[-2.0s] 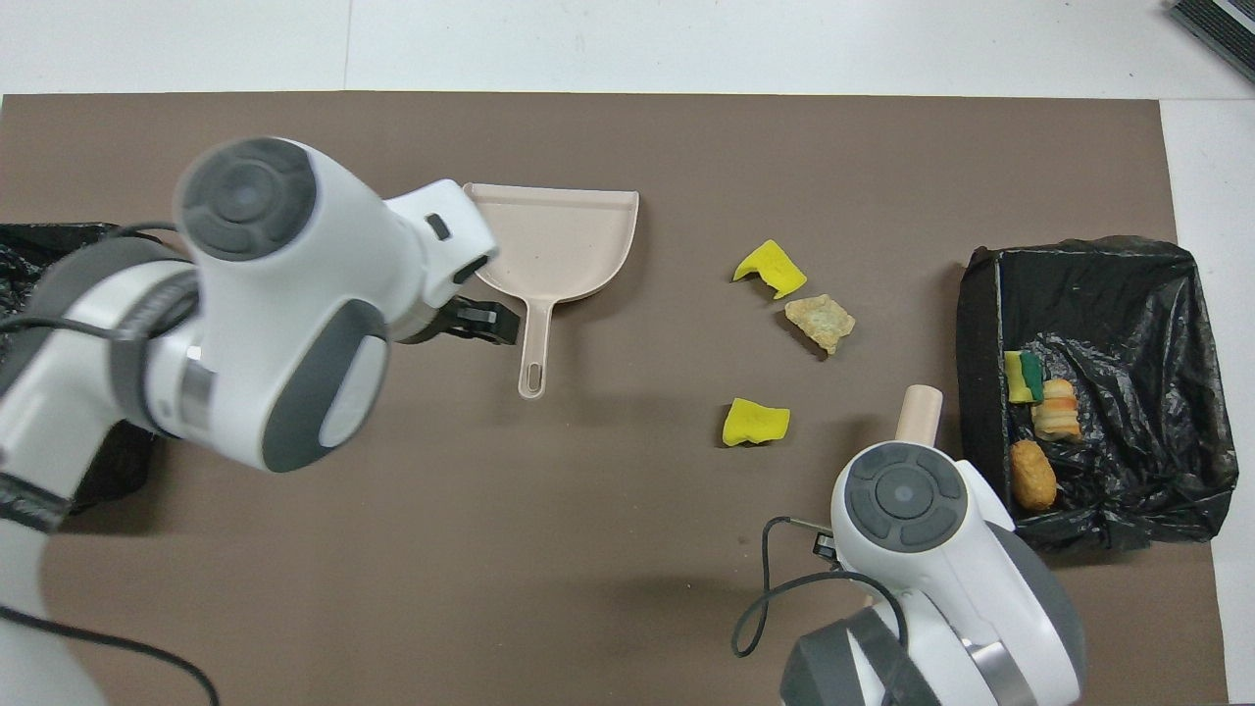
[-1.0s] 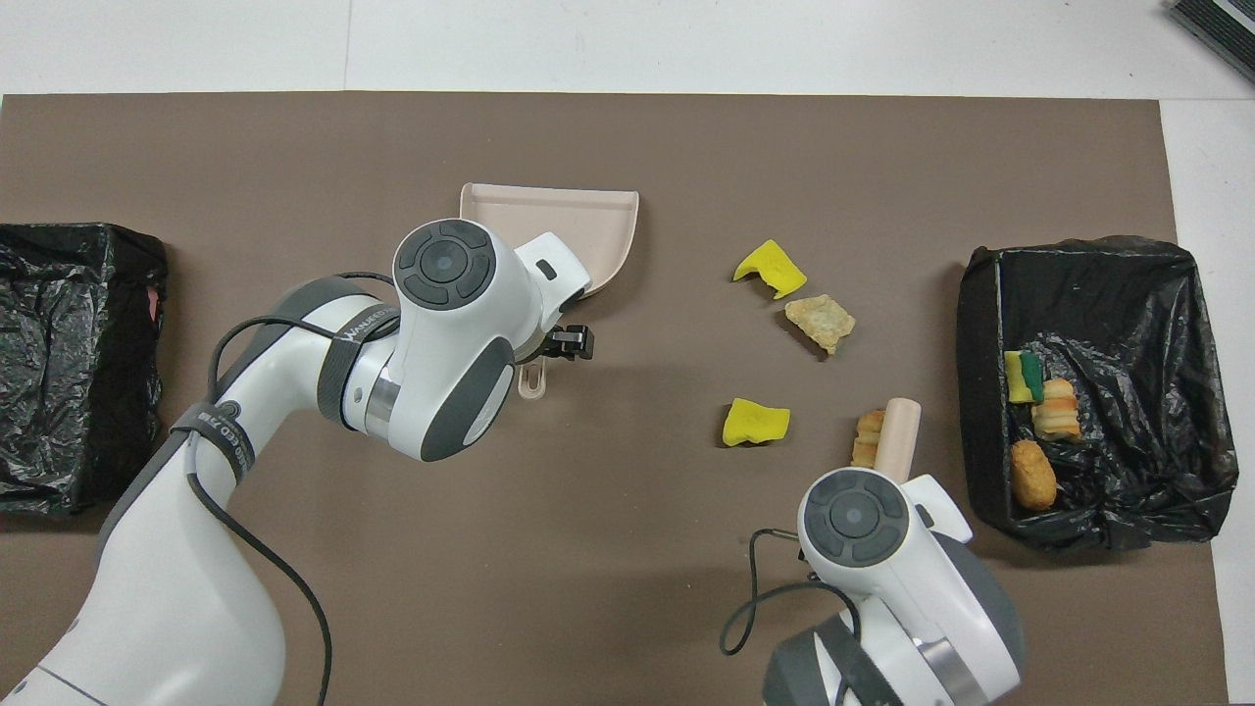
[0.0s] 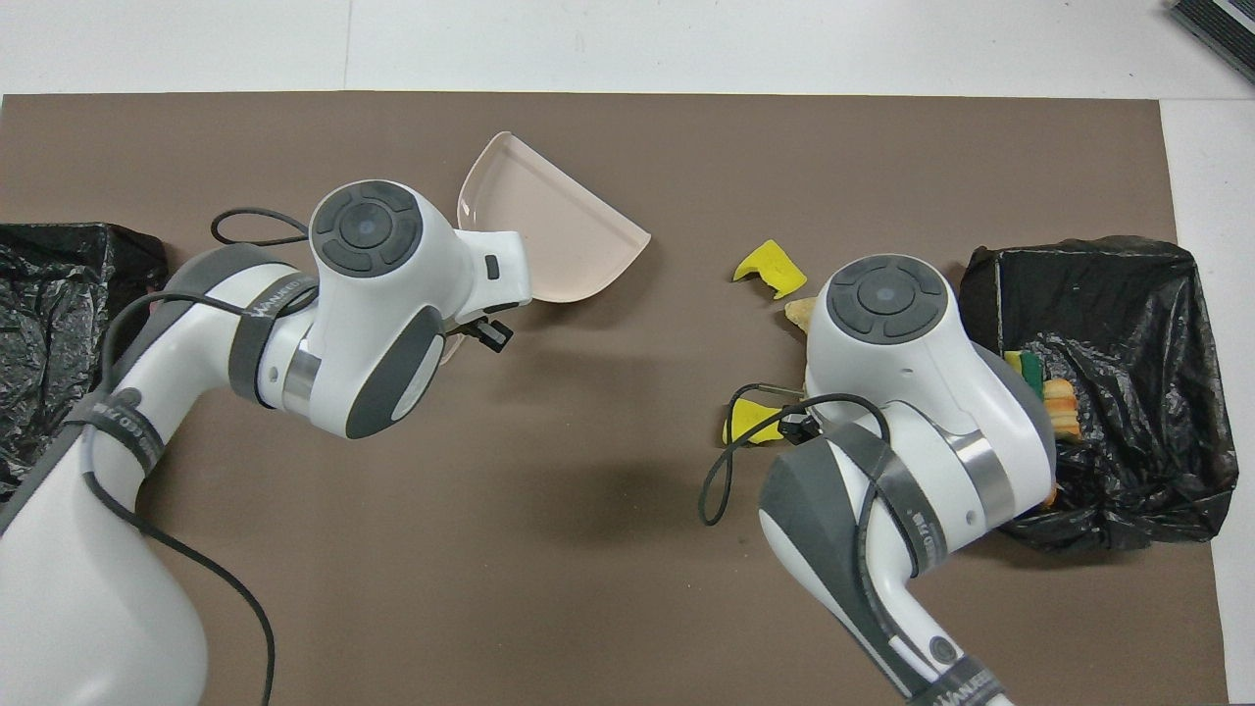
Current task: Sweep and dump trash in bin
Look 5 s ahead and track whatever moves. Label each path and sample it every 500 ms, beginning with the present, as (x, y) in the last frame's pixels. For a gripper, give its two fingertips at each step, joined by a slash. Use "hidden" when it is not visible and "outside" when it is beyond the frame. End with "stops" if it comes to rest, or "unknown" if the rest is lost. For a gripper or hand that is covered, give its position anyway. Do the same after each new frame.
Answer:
beige dustpan: (537, 241) (485, 319) (480, 387) (475, 408) (470, 420) (469, 422) (469, 422) (469, 422) (469, 428) (471, 438) (468, 445)
beige hand brush: hidden (859, 412) (767, 427) (694, 440) (614, 465) (549, 503) (588, 469) (712, 382) (791, 322) (799, 297) (704, 371)
notched yellow sponge piece: (771, 267) (771, 267) (746, 265) (745, 265) (745, 265) (745, 265) (745, 265) (745, 265) (745, 265) (733, 273) (651, 333)
yellow sponge piece: (755, 422) (755, 422) (709, 433) (637, 452) hidden (606, 479) stops
pale bread chunk: (820, 322) (822, 318) (731, 323) (652, 340) (573, 361) (525, 376) (508, 381) (506, 382) (506, 387) (506, 397) (504, 405)
golden-crusted bread chunk: hidden (824, 384) hidden (637, 414) hidden (610, 426) stops
robot's left gripper: (482, 325)/(461, 312) (369, 364)/(360, 340) (365, 424)/(360, 399) (363, 457)/(358, 432) (362, 461)/(357, 437) (362, 462)/(357, 438) (363, 463)/(358, 439) (362, 468)/(357, 444) (357, 468)/(353, 444) (354, 470)/(352, 445) (351, 478)/(350, 454)
robot's right gripper: (858, 462)/(835, 456) (880, 458)/(858, 456) (792, 476)/(771, 477) (682, 497)/(661, 497) (596, 541)/(575, 541) (541, 584)/(518, 586) (594, 548)/(570, 548) (793, 399)/(772, 402) (888, 326)/(868, 332) (797, 353)/(778, 359) (682, 459)/(663, 464)

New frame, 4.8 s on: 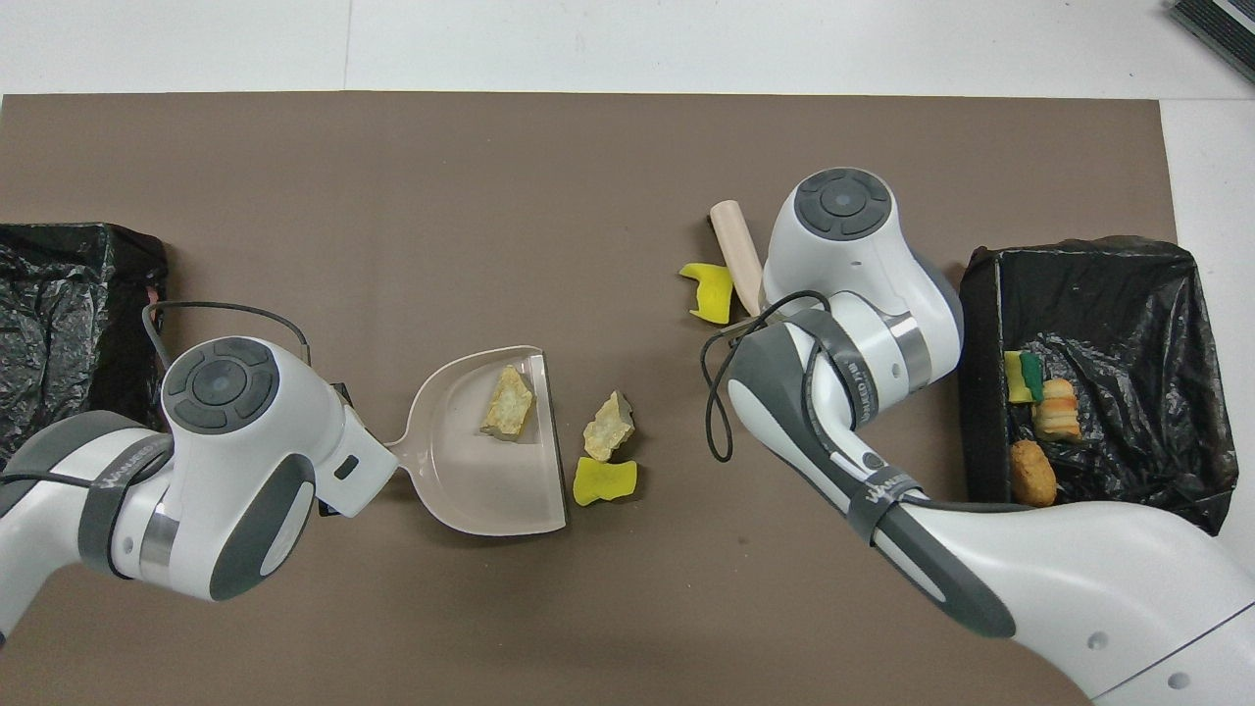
beige dustpan: (471, 443) (463, 449) (461, 449) (453, 464) (451, 472) (451, 473) (451, 473) (445, 460) (435, 433) stops
beige hand brush: (763, 318) (584, 479) (547, 506) (604, 526) (691, 559) (623, 557) (539, 542) (516, 528) (541, 505) (591, 504) (637, 514)
notched yellow sponge piece: (708, 290) (535, 420) (500, 440) (496, 451) (496, 457) (496, 457) (496, 457) (483, 445) (479, 415) stops
yellow sponge piece: (606, 479) hidden hidden hidden (604, 516) (591, 516) hidden (513, 496) (528, 460) (545, 458) (554, 461)
pale bread chunk: (506, 402) (500, 410) (475, 410) (469, 420) (469, 425) (469, 426) (469, 426) (458, 416) (440, 395) stops
golden-crusted bread chunk: (610, 426) hidden hidden (502, 516) (500, 520) (500, 520) (491, 520) (472, 506) (477, 476) stops
robot's left gripper: (351, 478)/(350, 453) (351, 478)/(350, 454) (350, 478)/(350, 454) (338, 473)/(341, 448) (333, 472)/(337, 447) (333, 472)/(337, 447) (332, 472)/(337, 447) (328, 471)/(330, 446) (322, 470)/(319, 446) (325, 473)/(320, 449) (317, 467)/(315, 442)
robot's right gripper: (714, 419)/(695, 424) (608, 534)/(588, 538) (556, 577)/(534, 579) (621, 599)/(597, 601) (715, 628)/(692, 627) (637, 619)/(616, 617) (533, 601)/(511, 598) (518, 591)/(497, 589) (546, 570)/(523, 569) (618, 564)/(595, 564) (655, 565)/(634, 568)

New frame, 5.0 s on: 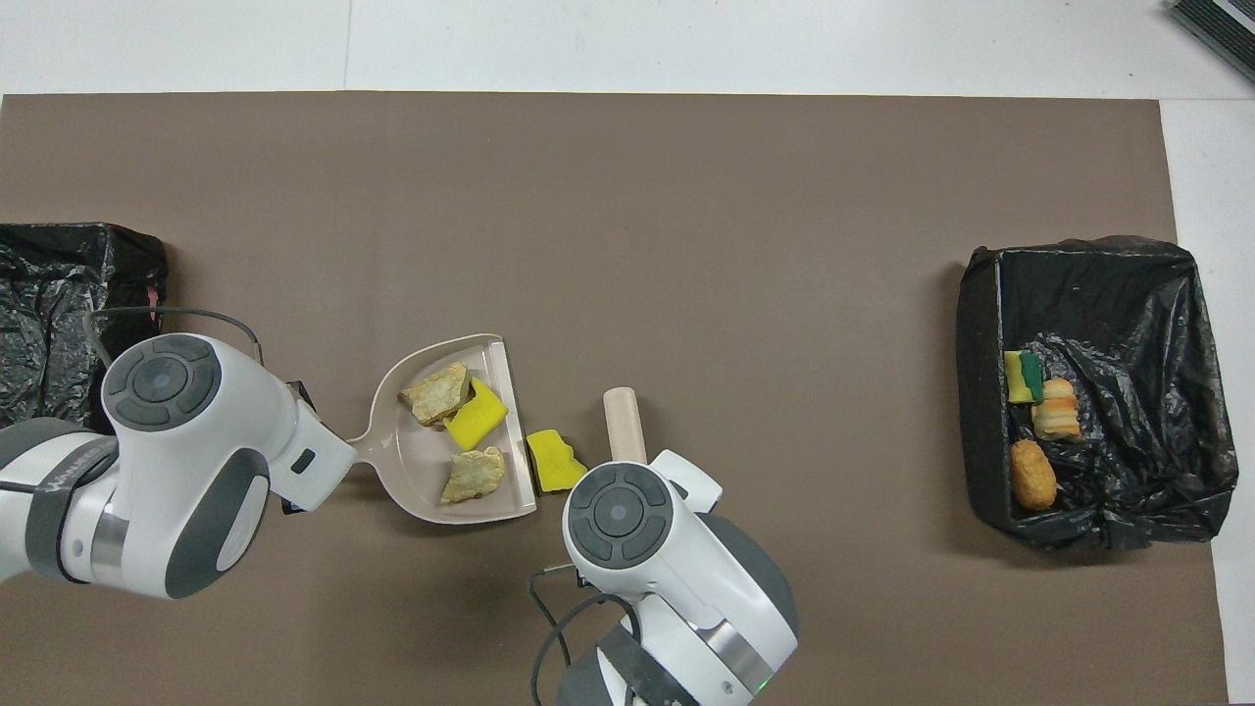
beige dustpan: (433, 433) (430, 437) (428, 441) (427, 441) (431, 439) (430, 432) (429, 428) (427, 421) (420, 409) (355, 349) (233, 294)
beige hand brush: (639, 514) (578, 524) (517, 535) (512, 532) (485, 537) (469, 534) (482, 531) (525, 531) (577, 534) (599, 571) (592, 591)
notched yellow sponge piece: (475, 414) (470, 416) (465, 418) (463, 416) (457, 410) (448, 404) (450, 401) (451, 393) (441, 378) (365, 315) (237, 256)
yellow sponge piece: (555, 461) (521, 462) (487, 463) (484, 461) (471, 457) (463, 448) (469, 444) (480, 437) (483, 420) (419, 339) (299, 259)
pale bread chunk: (437, 394) (438, 393) (439, 392) (439, 390) (437, 385) (432, 379) (429, 376) (423, 370) (412, 358) (331, 306) (198, 260)
golden-crusted bread chunk: (473, 475) (456, 477) (440, 478) (439, 477) (432, 471) (424, 463) (430, 460) (435, 454) (430, 440) (371, 378) (261, 314)
robot's left gripper: (317, 467)/(315, 442) (316, 463)/(316, 438) (316, 464)/(316, 439) (316, 464)/(316, 439) (319, 468)/(317, 443) (318, 470)/(315, 445) (320, 469)/(316, 446) (319, 468)/(314, 445) (298, 452)/(290, 430) (233, 422)/(215, 405) (70, 401)/(45, 392)
robot's right gripper: (658, 565)/(637, 569) (571, 584)/(550, 587) (534, 602)/(512, 603) (530, 598)/(508, 599) (500, 600)/(478, 601) (484, 596)/(462, 597) (515, 593)/(491, 593) (562, 605)/(539, 607) (636, 607)/(614, 609) (619, 656)/(598, 657) (602, 660)/(581, 659)

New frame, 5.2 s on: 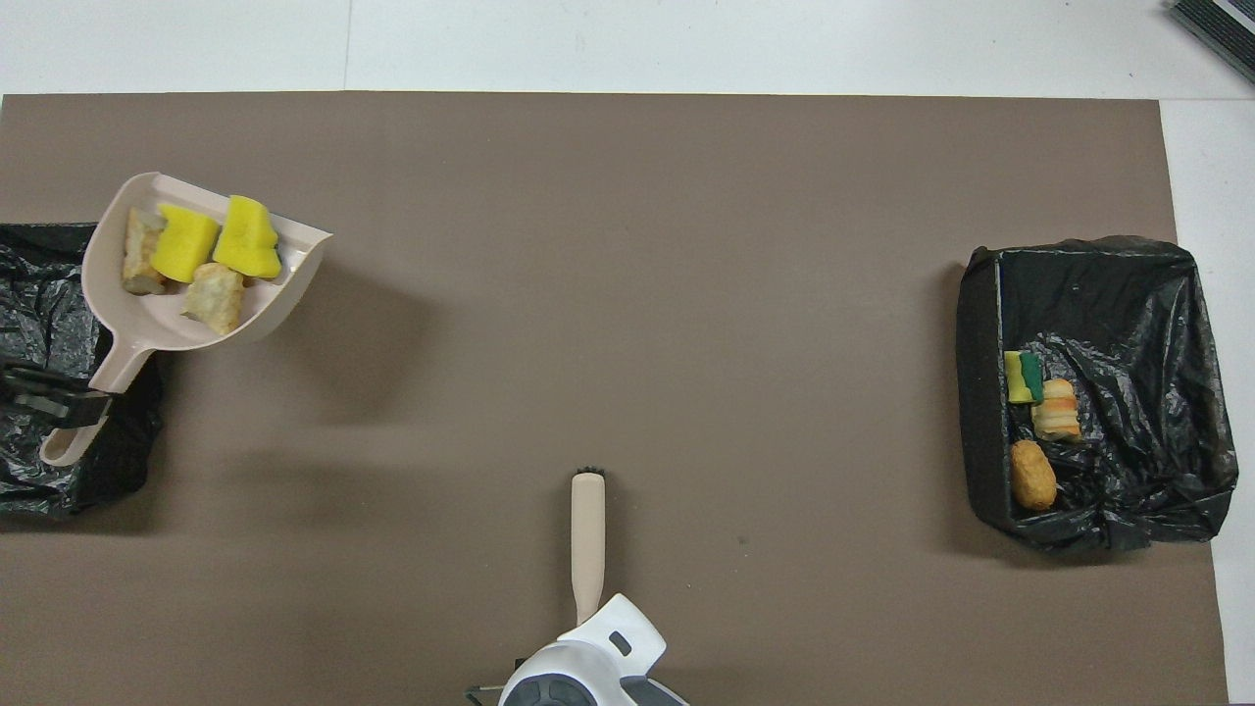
beige dustpan: (180, 280) (52, 251) hidden hidden hidden hidden (47, 298) (208, 257) (432, 256) (471, 262) (610, 302)
notched yellow sponge piece: (184, 241) (35, 210) (1, 375) (4, 388) (27, 345) (22, 356) hidden (16, 357) hidden (16, 359) (18, 361)
yellow sponge piece: (247, 237) (107, 202) hidden hidden (43, 394) (56, 390) (57, 392) (57, 392) hidden hidden (57, 392)
pale bread chunk: (143, 249) (1, 222) hidden hidden (14, 318) (1, 329) hidden hidden hidden hidden hidden
golden-crusted bread chunk: (214, 296) (76, 261) (7, 407) (4, 419) (2, 416) hidden hidden hidden hidden hidden hidden
robot's left gripper: outside outside outside outside outside outside outside (148, 380)/(118, 363) (418, 375)/(390, 368) (576, 378)/(552, 374) (610, 400)/(586, 398)
robot's right gripper: (602, 658)/(581, 657) (630, 615)/(562, 607) (693, 503)/(610, 488) (876, 372)/(779, 352) (977, 331)/(869, 315) (1072, 314)/(954, 306) (1119, 312)/(1002, 303) (1133, 313)/(1017, 301) (1132, 313)/(1016, 301) (1141, 313)/(1025, 299) (1153, 312)/(1037, 297)

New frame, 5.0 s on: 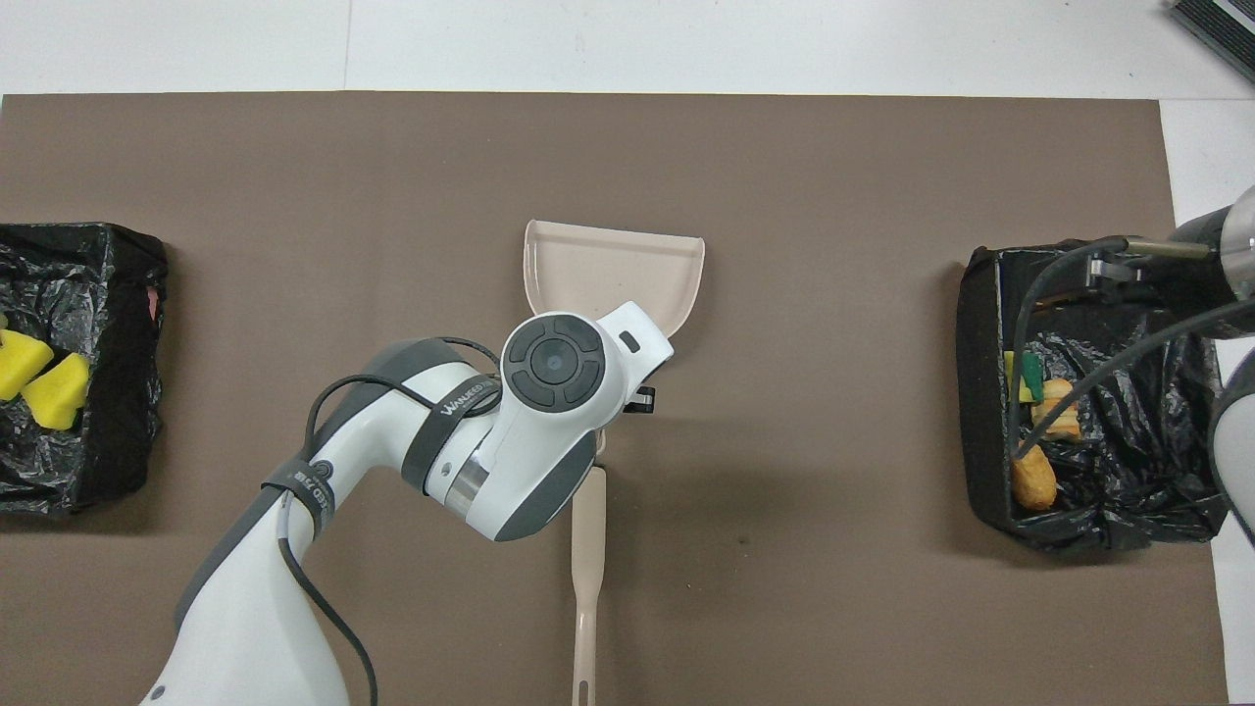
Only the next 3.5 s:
robot's left gripper: (610, 399)/(586, 397) (607, 385)/(558, 382) (480, 357)/(400, 361) (281, 348)/(191, 353) (180, 338)/(77, 346) (104, 333)/outside stops

